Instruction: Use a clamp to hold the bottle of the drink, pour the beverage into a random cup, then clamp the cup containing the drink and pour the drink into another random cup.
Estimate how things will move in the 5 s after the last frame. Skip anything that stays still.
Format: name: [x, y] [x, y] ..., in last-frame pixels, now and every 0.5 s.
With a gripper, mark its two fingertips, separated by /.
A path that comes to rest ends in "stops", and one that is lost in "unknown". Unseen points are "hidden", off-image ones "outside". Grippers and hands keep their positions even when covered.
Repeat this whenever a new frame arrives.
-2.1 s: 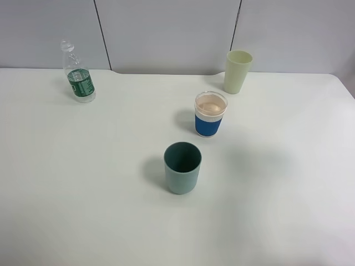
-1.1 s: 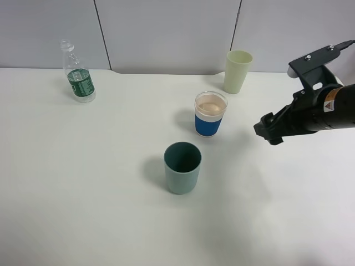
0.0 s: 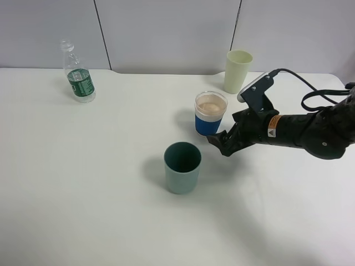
black robot gripper: [207, 137]/[232, 115] [202, 136]/[227, 113] [200, 131]/[225, 110] [198, 132]/[224, 110] [192, 122]/[217, 100] [188, 123]/[212, 101] [188, 131]/[212, 109] [187, 131]/[211, 109] [186, 130]/[210, 108] [185, 127]/[210, 106] [187, 125]/[207, 107]

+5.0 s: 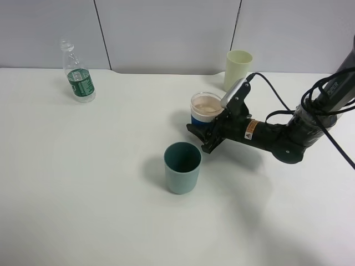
clear cup with blue and white sleeve: [206, 115] [204, 105] [199, 100] [194, 97] [189, 93] [183, 90] [177, 87] [179, 94] [182, 99] stops
black robot gripper: [187, 126]/[207, 108] [185, 115]/[203, 96] [181, 112]/[196, 90] [176, 113]/[188, 87] [171, 111]/[182, 81] [166, 109]/[175, 76] [162, 108]/[169, 70] [164, 111]/[165, 76] [167, 112]/[164, 79] [168, 110]/[164, 80] [167, 108]/[162, 80]

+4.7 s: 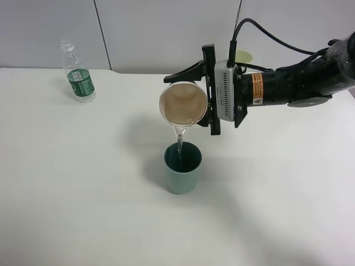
clear cup with blue and white sleeve: [184, 102] [182, 101] [179, 101] [177, 100] [172, 99] [170, 97] [171, 71] [185, 52] [189, 73] [186, 94] [189, 103]
black robot gripper: [168, 110]/[164, 80] [167, 107]/[162, 80] [165, 104]/[159, 80] [163, 100]/[156, 79] [159, 96]/[150, 81] [156, 92]/[146, 84] [154, 80]/[158, 56] [162, 62]/[181, 41] [169, 81]/[188, 64] [169, 103]/[188, 87] [172, 112]/[191, 96]

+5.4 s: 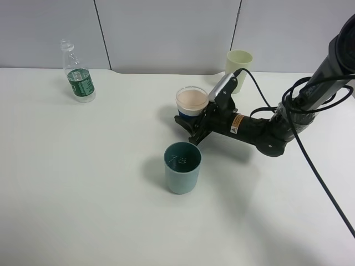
clear cup with blue and white sleeve: [191, 109] [192, 112] [193, 115] stops
black robot gripper: [175, 117]/[194, 101] [174, 122]/[196, 98] [178, 117]/[205, 89] [197, 97]/[221, 74] [242, 64]/[246, 61] [315, 38]/[317, 33] outside outside outside outside outside

